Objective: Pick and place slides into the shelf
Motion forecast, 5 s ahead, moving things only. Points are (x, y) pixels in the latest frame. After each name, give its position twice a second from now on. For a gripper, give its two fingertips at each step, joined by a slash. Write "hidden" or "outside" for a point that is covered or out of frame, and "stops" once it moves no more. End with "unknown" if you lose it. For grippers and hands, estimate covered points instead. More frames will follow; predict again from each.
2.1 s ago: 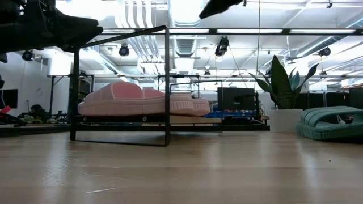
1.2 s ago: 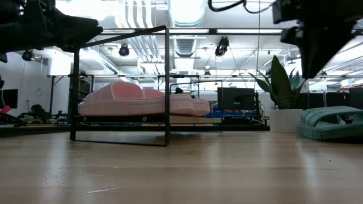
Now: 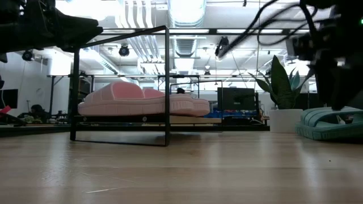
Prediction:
green slide sandal: (337, 124) (337, 125) (332, 118) (328, 112) (289, 71) (250, 30) (209, 25) (189, 38) (182, 55) (179, 74) (185, 86)
robot's right gripper: (336, 110)/(323, 104) (337, 123)/(327, 115) (329, 117)/(328, 116) (306, 94)/(306, 94) (274, 45)/(274, 45) (250, 4)/(250, 4) outside (196, 10)/(196, 10) (190, 29)/(190, 29) (184, 56)/(184, 56) (185, 66)/(185, 66)

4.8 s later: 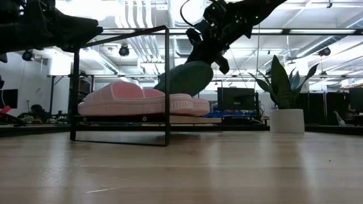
green slide sandal: (181, 83) (190, 90) (200, 95) (203, 96) (205, 103) (206, 108) stops
robot's right gripper: (184, 67)/(184, 67) (193, 74)/(193, 74) (202, 82)/(202, 82) (203, 82)/(203, 82) (205, 81)/(200, 80) (198, 65)/(194, 66) (213, 62)/(208, 63) (221, 72)/(220, 71) (234, 86)/(228, 79) (237, 108)/(226, 95) (230, 114)/(221, 101)

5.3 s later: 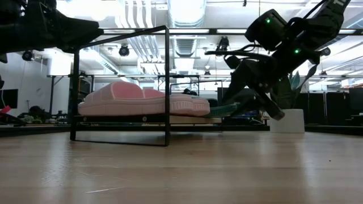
green slide sandal: (206, 108) (204, 107) (202, 106) (199, 104) (201, 106) stops
robot's right gripper: (230, 116)/(222, 103) (227, 110)/(225, 108) (217, 101)/(217, 100) (221, 107)/(219, 105) (224, 112)/(219, 104) (222, 108)/(215, 98) (236, 81)/(228, 76) (323, 17)/(304, 32) outside outside outside

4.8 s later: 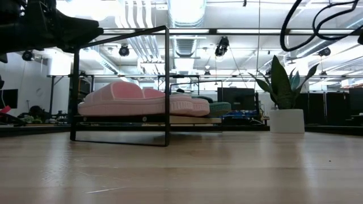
green slide sandal: hidden hidden (358, 88) (321, 52) (256, 14) (222, 2) (221, 6) (218, 11) (213, 11) (209, 11) (197, 6)
robot's left gripper: (101, 28)/(98, 23) (101, 28)/(98, 23) (101, 28)/(98, 23) (97, 18)/(95, 12) (103, 1)/outside outside outside outside outside (186, 3)/(186, 2) outside

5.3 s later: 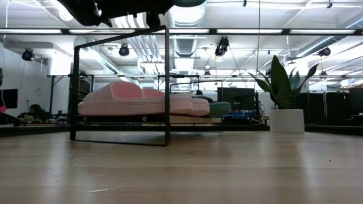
green slide sandal: (189, 1) hidden hidden hidden hidden hidden hidden hidden (204, 2) (207, 4) (208, 4)

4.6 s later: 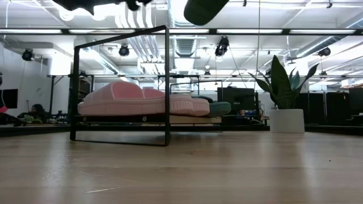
green slide sandal: (208, 4) (208, 4) (206, 4) (209, 6) (214, 12) (217, 11) (217, 8) (215, 9) (213, 12) (207, 30) (201, 47)
robot's left gripper: outside outside outside outside (178, 12)/(179, 14) (182, 6)/(183, 8) (183, 1)/(184, 3) (183, 1)/(184, 4) outside/(185, 4) outside outside
robot's right gripper: outside outside outside outside outside outside outside outside outside (216, 8)/(216, 8) (211, 29)/(211, 29)

